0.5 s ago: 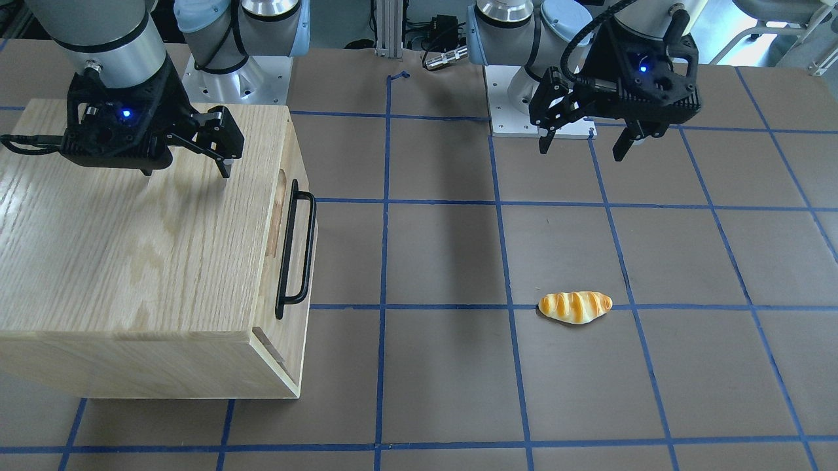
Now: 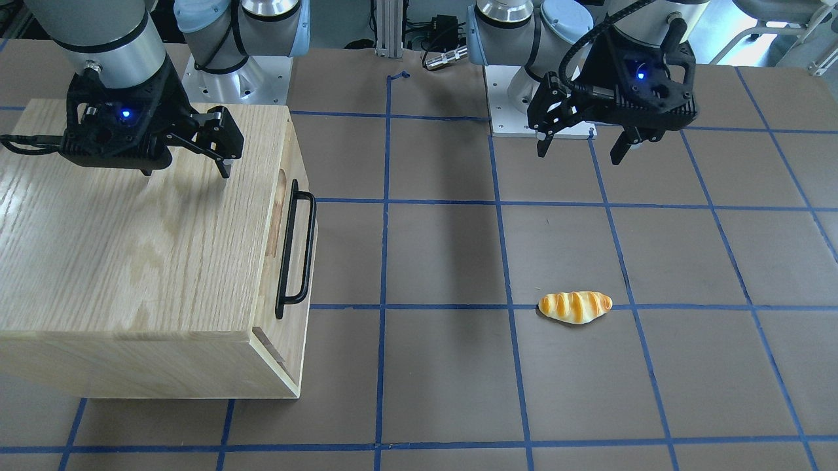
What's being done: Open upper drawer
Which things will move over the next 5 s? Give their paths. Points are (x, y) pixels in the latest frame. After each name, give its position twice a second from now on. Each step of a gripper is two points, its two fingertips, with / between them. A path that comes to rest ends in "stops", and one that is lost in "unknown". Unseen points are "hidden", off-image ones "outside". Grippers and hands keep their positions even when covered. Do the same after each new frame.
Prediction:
robot's left gripper: (610, 160)/(543, 153) (609, 154)/(542, 148) (607, 153)/(541, 147) (606, 158)/(541, 154) (545, 204)/(484, 201) (428, 247)/(368, 245) (371, 259)/(312, 254) (357, 258)/(299, 251) (357, 258)/(300, 250) (360, 259)/(303, 250) (369, 259)/(312, 248)

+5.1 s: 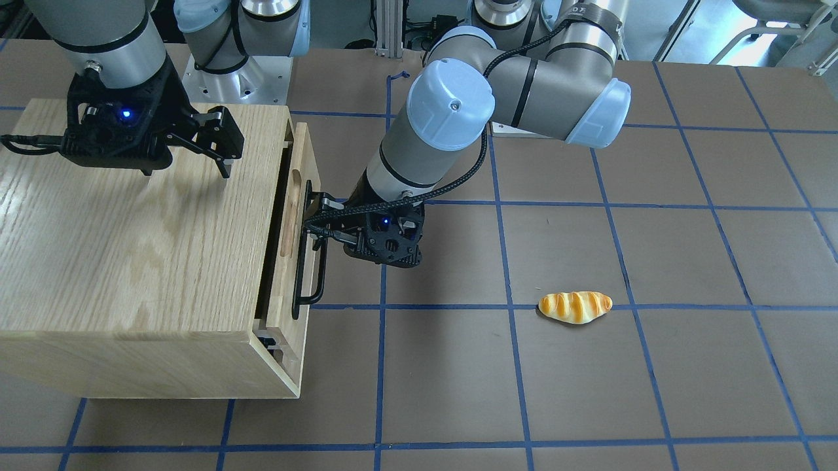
wooden upper drawer with black handle: (199, 245) (228, 245) (256, 245) (276, 245) (292, 245) (307, 245) (323, 245) (340, 245) (357, 245) stops
robot's left gripper: (374, 259)/(318, 248) (393, 261)/(337, 249) (428, 257)/(372, 245) (452, 252)/(396, 241) (461, 253)/(406, 241) (478, 253)/(424, 242) (492, 251)/(438, 240) (508, 249)/(455, 241) (526, 242)/(473, 234) (559, 226)/(501, 220) (631, 159)/(561, 158)

